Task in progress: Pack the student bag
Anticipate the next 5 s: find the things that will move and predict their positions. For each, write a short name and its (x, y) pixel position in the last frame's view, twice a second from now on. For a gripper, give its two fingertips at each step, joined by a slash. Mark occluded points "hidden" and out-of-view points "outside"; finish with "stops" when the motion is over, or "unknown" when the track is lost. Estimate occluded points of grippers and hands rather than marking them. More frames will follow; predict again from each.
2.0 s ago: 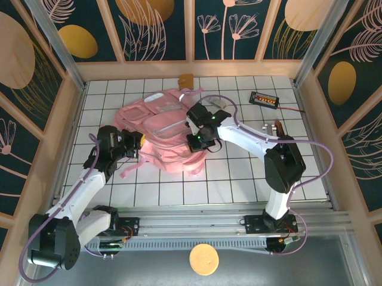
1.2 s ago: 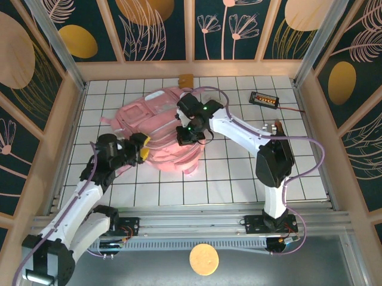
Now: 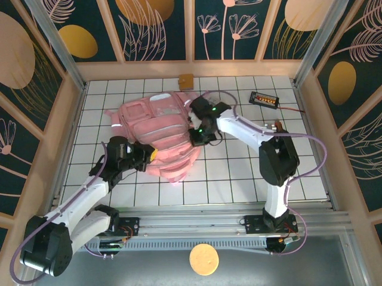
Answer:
robot's left gripper: (155, 151)/(155, 150) (157, 148)/(157, 148) (154, 148)/(155, 148) (129, 147)/(135, 140) (139, 157)/(143, 150) (138, 156)/(142, 152) (133, 154)/(138, 146) (133, 141)/(139, 133) (134, 143)/(139, 135) stops
robot's right gripper: (195, 146)/(195, 146) (200, 125)/(200, 124) (197, 111)/(197, 111) (190, 128)/(190, 128) (195, 128)/(195, 128) (198, 127)/(200, 124) (191, 132)/(203, 113) (185, 145)/(189, 129) (182, 143)/(184, 132) (181, 141)/(182, 137) (181, 141)/(181, 141)

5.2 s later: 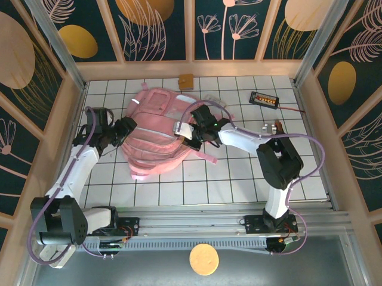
pink backpack: (162, 131) (161, 131) (161, 131) (161, 131) (161, 131) (161, 131) (163, 133) (162, 139) (164, 144) (162, 143) (162, 133)
robot's left gripper: (128, 134)/(135, 125) (124, 132)/(132, 124) (125, 130)/(135, 125) (131, 124)/(137, 122) (125, 119)/(137, 116) (135, 122)/(144, 120) (139, 124)/(140, 124) (135, 131)/(136, 131) (139, 130)/(139, 129) (133, 129)/(133, 129) (132, 132)/(132, 132)
robot's right gripper: (183, 142)/(183, 142) (183, 145)/(183, 145) (181, 146)/(181, 146) (181, 145)/(181, 145) (180, 145)/(181, 145) (179, 146)/(179, 146) (182, 148)/(182, 148) (185, 154)/(185, 153) (185, 161)/(185, 160) (174, 165)/(175, 165) (187, 140)/(188, 140)

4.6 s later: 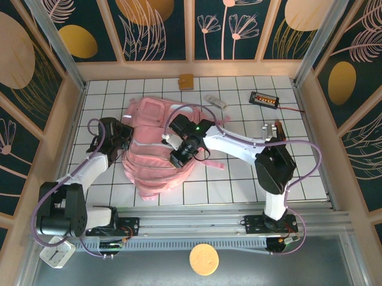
pink backpack: (161, 142) (162, 131) (167, 133) (170, 132) (173, 130) (178, 127) (179, 127) (182, 130) (185, 132) stops
small grey rectangular case: (216, 101) (216, 101) (216, 101) (216, 101) (216, 101) (216, 101) (217, 101) (220, 102) (223, 103) stops
robot's left gripper: (132, 130)/(132, 130) (134, 133)/(134, 133) (140, 133)/(140, 132) (139, 134)/(139, 134) (150, 137)/(154, 126) (152, 113)/(165, 109) (167, 122)/(176, 123) (173, 125)/(173, 125) (176, 127)/(176, 127) (152, 114)/(164, 110) (137, 121)/(151, 114)
robot's right gripper: (173, 165)/(174, 165) (188, 136)/(188, 136) (171, 148)/(171, 148) (167, 156)/(167, 156) (182, 148)/(183, 148) (192, 145)/(192, 145) (190, 147)/(190, 147) (191, 149)/(191, 149) (181, 158)/(181, 158) (181, 162)/(182, 162) (181, 161)/(181, 161)

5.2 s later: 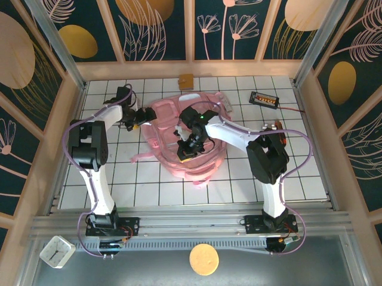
pink backpack: (187, 134) (184, 134) (180, 133) (177, 133) (173, 130) (177, 128) (180, 129) (180, 133) stops
robot's left gripper: (138, 126)/(153, 119) (152, 123)/(152, 122) (142, 127)/(142, 126) (140, 124)/(141, 123) (141, 123)/(141, 123) (138, 119)/(138, 118) (141, 129)/(142, 128) stops
robot's right gripper: (181, 161)/(181, 161) (185, 160)/(185, 160) (180, 165)/(180, 165) (170, 164)/(170, 164) (172, 162)/(172, 162) (162, 144)/(169, 150) (188, 120)/(204, 131) (205, 132)/(217, 140) (206, 133)/(213, 138) (203, 125)/(210, 131) (201, 122)/(203, 124)

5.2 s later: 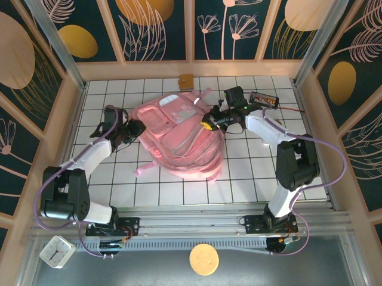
pink backpack: (180, 133) (182, 133) (183, 133) (182, 131) (180, 129) (178, 127) stops
robot's left gripper: (141, 130)/(144, 127) (143, 142)/(147, 139) (143, 146)/(147, 142) (143, 143)/(159, 140) (127, 127)/(146, 127) (154, 146)/(165, 146) (160, 147)/(168, 147) (165, 145)/(171, 145) (166, 142)/(170, 143) (168, 143)/(170, 143) (163, 145)/(163, 145)
robot's right gripper: (201, 124)/(202, 125) (191, 124)/(194, 127) (185, 124)/(187, 126) (183, 116)/(184, 117) (180, 105)/(181, 107) (178, 102)/(178, 104) (177, 102)/(178, 103) (176, 102)/(177, 104) (176, 102)/(177, 104) (176, 103)/(176, 104) (177, 106)/(177, 108)

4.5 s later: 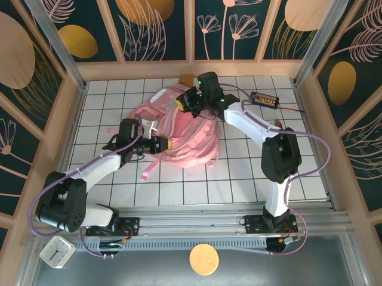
pink backpack: (178, 127) (176, 127) (173, 127) (176, 127) (176, 127) (176, 127) (176, 127) (166, 129) stops
robot's left gripper: (168, 143)/(170, 143) (162, 145)/(163, 145) (148, 143)/(149, 143) (132, 125)/(152, 126) (157, 119)/(177, 127) (169, 120)/(170, 121) (165, 119)/(166, 120) (151, 118)/(151, 118) (157, 117)/(157, 117) stops
robot's right gripper: (176, 103)/(176, 104) (177, 106)/(177, 108) (179, 109)/(180, 111) (181, 106)/(181, 107) (180, 106)/(180, 108) (179, 107)/(180, 108) (211, 90)/(223, 106) (231, 106)/(246, 111) (225, 105)/(239, 105) (222, 110)/(232, 109) (223, 110)/(231, 109)

